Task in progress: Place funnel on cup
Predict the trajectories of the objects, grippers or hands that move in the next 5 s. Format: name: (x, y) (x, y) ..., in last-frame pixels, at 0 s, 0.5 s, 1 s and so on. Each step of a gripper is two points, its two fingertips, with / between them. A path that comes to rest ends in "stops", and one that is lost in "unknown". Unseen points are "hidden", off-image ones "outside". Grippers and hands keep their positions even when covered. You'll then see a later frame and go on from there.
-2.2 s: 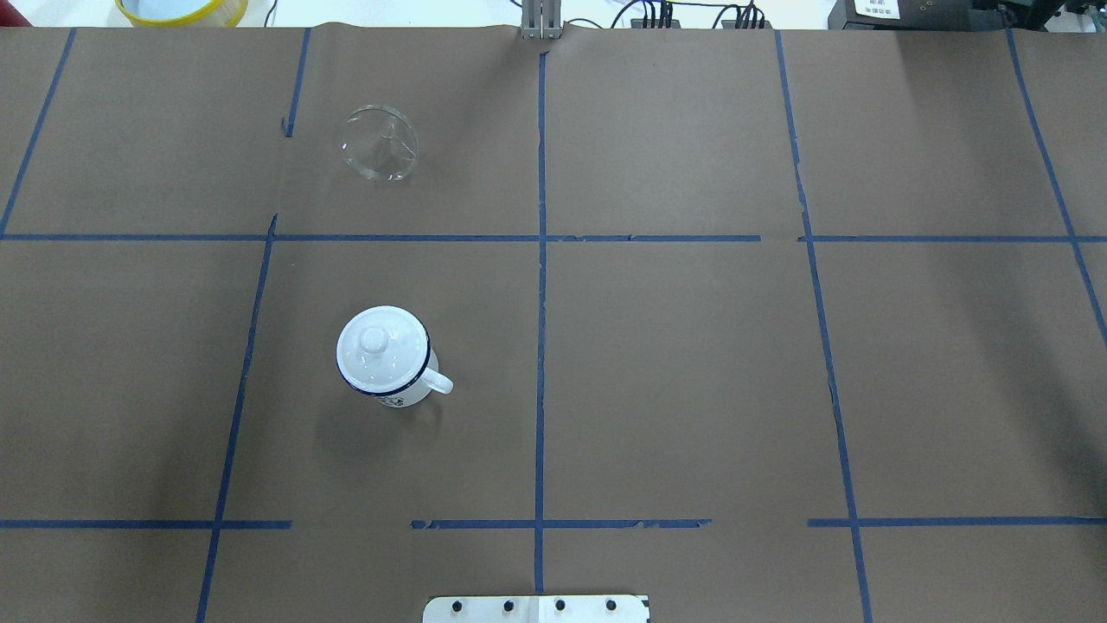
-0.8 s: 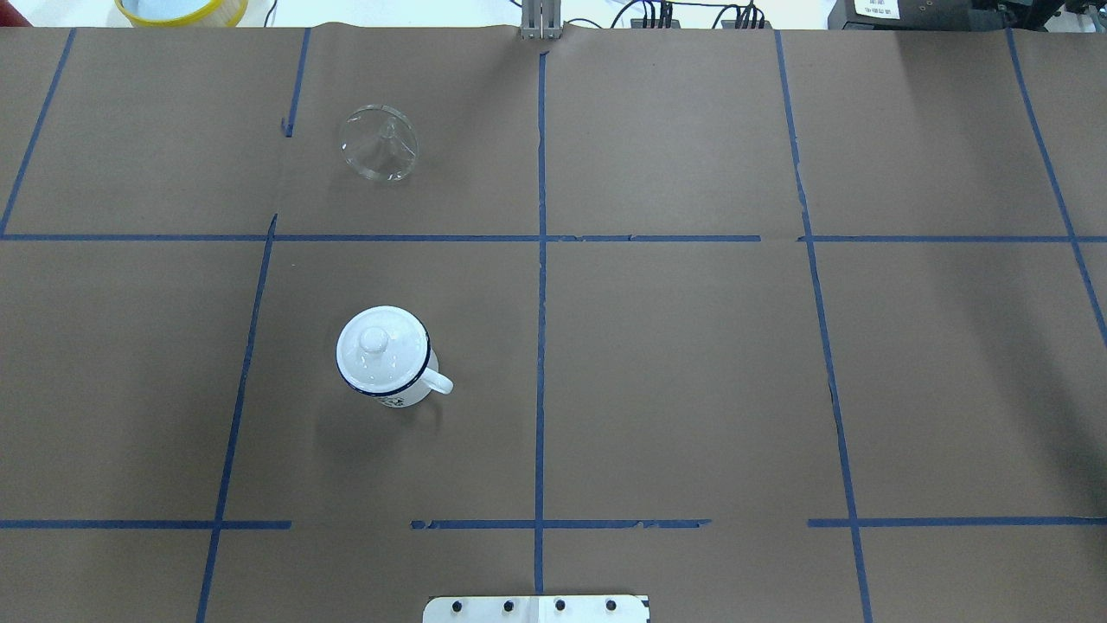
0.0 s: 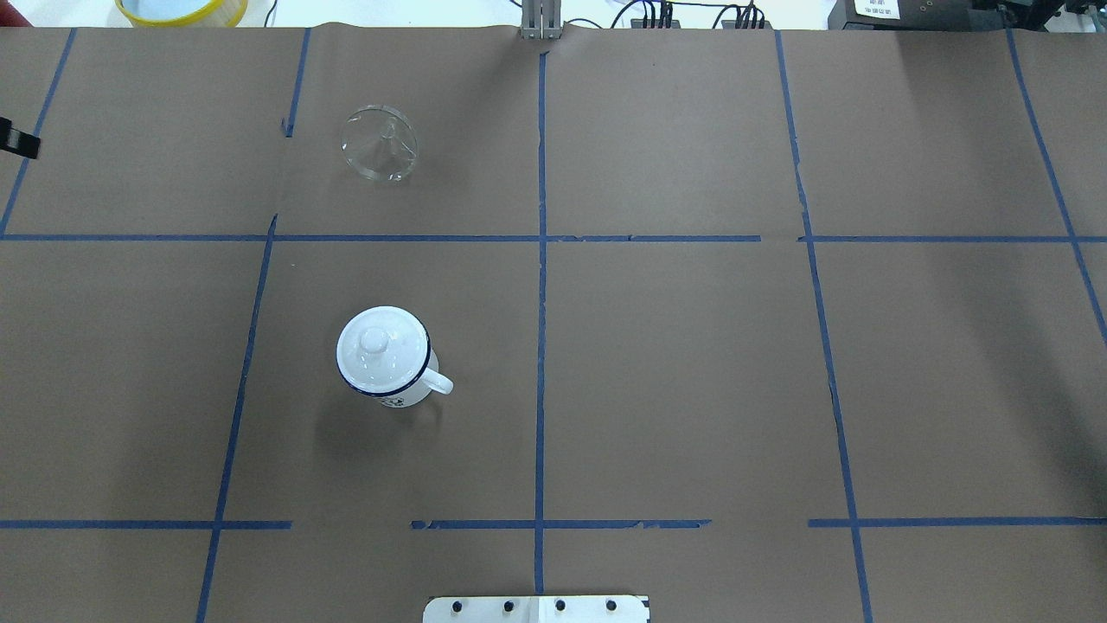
white cup lid: (381, 348) (381, 348) (381, 348) (381, 348) (381, 348) (372, 336) (304, 301) (227, 324) (248, 357) (277, 388) (279, 391)
robot's left gripper: outside/(32, 149) (180, 234)/(254, 228) (321, 314)/(396, 299) (338, 333)/(412, 319) (349, 341)/(412, 330) (366, 335)/(393, 330) (287, 278)/(319, 277) (194, 309)/(225, 311) (244, 361)/(271, 360) (258, 381)/(283, 381) (259, 384)/(284, 383)

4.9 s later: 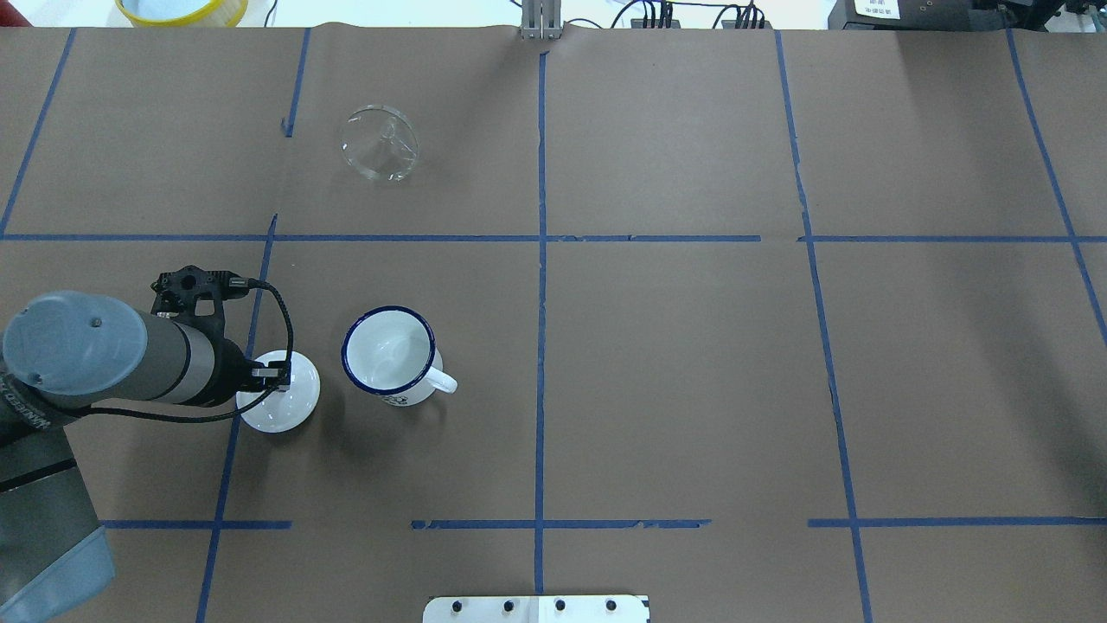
clear glass funnel: (379, 142) (379, 142) (379, 142) (379, 142) (379, 142) (379, 142) (380, 140) (385, 133) (395, 112) (402, 113) (367, 193)
robot's left gripper: (259, 384)/(284, 383) (253, 383)/(290, 382) (239, 332)/(308, 320) (291, 231)/(340, 178) (358, 146)/(364, 79) (375, 125)/(369, 61) (374, 127)/(369, 71) (382, 100)/(381, 97) (396, 71)/(396, 68) (415, 62)/(415, 59) (389, 154)/(391, 152)

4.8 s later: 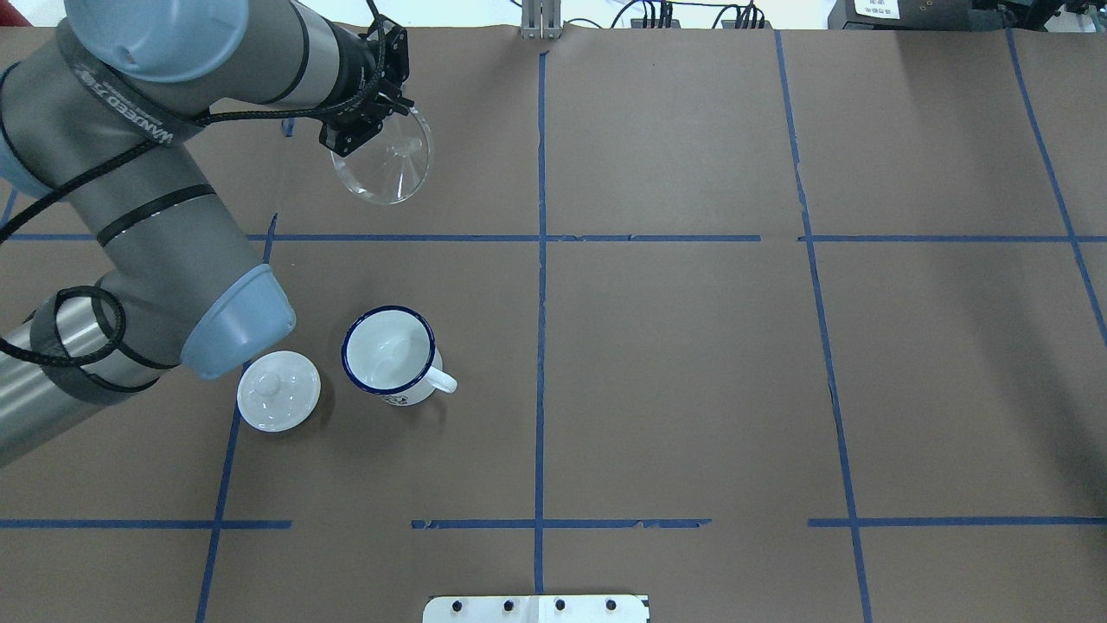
clear glass funnel: (382, 152) (349, 241) (358, 277) (371, 309) (382, 335) (384, 338) stops
robot's left gripper: (402, 108)/(404, 105) (389, 207)/(392, 205) (391, 252)/(394, 251) (408, 286)/(411, 285) (422, 324)/(425, 324) (419, 328)/(422, 328) (425, 327)/(427, 327) (416, 329)/(438, 325) (330, 323)/(405, 319) (140, 241)/(216, 256) outside

